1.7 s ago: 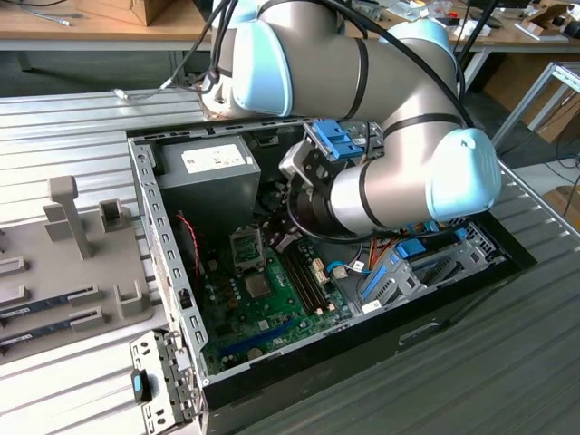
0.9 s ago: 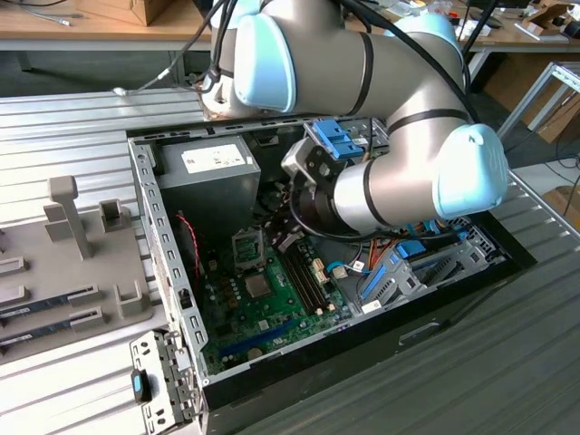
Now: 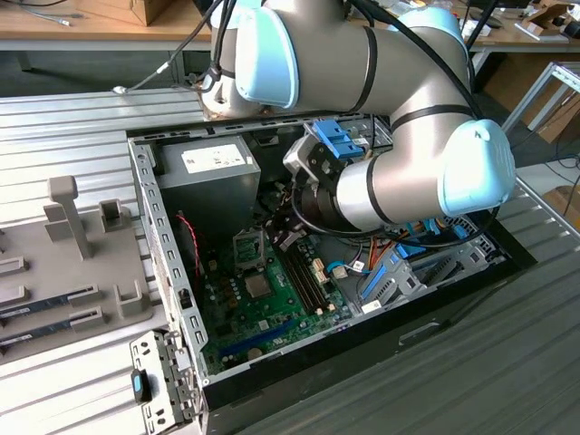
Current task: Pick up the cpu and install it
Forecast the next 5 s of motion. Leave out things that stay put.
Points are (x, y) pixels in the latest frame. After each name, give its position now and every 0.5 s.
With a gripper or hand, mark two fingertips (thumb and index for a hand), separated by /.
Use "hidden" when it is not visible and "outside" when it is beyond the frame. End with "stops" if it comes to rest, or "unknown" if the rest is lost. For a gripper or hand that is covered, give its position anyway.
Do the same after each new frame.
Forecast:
metal CPU socket cover: (249, 250) (249, 250) (248, 249) (248, 250) (248, 250) (248, 250) (248, 250) (249, 251) (249, 252) (249, 254) (252, 270)
gripper: (264, 222)/(263, 223) (264, 222)/(264, 222) (264, 221)/(264, 222) (265, 223)/(264, 223) (265, 223)/(265, 223) (266, 222)/(266, 223) (266, 224)/(266, 224) (267, 228)/(267, 228) (269, 233)/(269, 234) stops

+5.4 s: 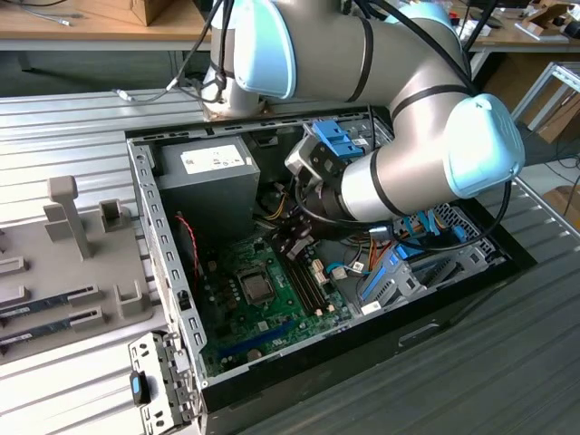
human hand: outside outside (576, 395)/(578, 380) (575, 391)/(578, 366) (574, 383)/(578, 343) outside outside outside outside outside outside
gripper: (270, 238)/(270, 238) (270, 238)/(270, 238) (270, 238)/(270, 238) (275, 237)/(274, 237) (281, 235)/(281, 235) (285, 232)/(285, 233) (284, 227)/(283, 227) (281, 223)/(281, 223) (278, 219)/(278, 220) (275, 222)/(275, 222) (276, 224)/(276, 225)

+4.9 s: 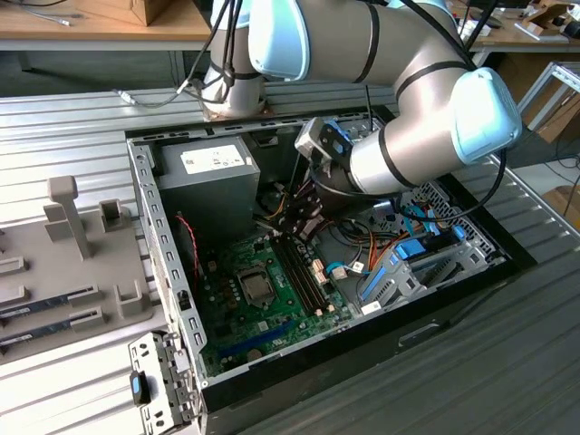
gripper: (275, 223)/(275, 223) (279, 232)/(278, 232) (284, 232)/(284, 232) (298, 232)/(298, 232) (308, 230)/(308, 231) (310, 234)/(310, 235) (310, 240)/(310, 241) (303, 243)/(303, 243) (290, 250)/(290, 250) (278, 253)/(278, 254) (270, 250)/(270, 251)

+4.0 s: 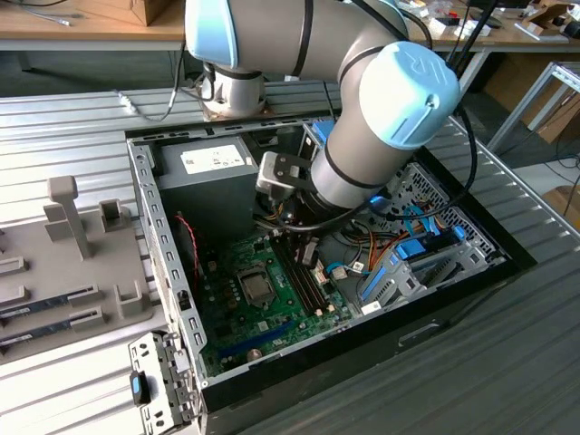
metal CPU socket cover: (256, 285) (255, 283) (254, 280) (254, 277) (253, 274) (253, 272) (254, 279) (256, 285) stops
gripper: (290, 250)/(290, 250) (278, 253)/(278, 254) (270, 250)/(270, 251) (266, 247)/(266, 248) (264, 247)/(264, 247) (266, 242)/(265, 242) (271, 238)/(271, 239) (272, 235)/(272, 235) (274, 233)/(274, 234) stops

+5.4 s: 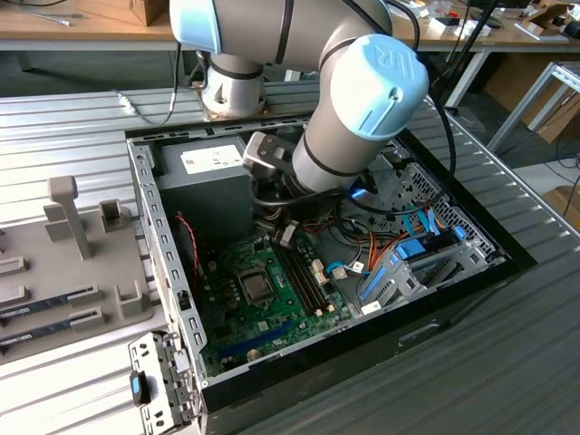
gripper: (280, 232)/(280, 233) (282, 232)/(282, 233) (285, 233)/(285, 233) (289, 234)/(288, 234) (292, 235)/(291, 235) (295, 236)/(295, 236) (298, 238)/(297, 238) (300, 239)/(299, 239) (291, 244)/(291, 244) (281, 248)/(281, 248) (271, 262)/(270, 262)

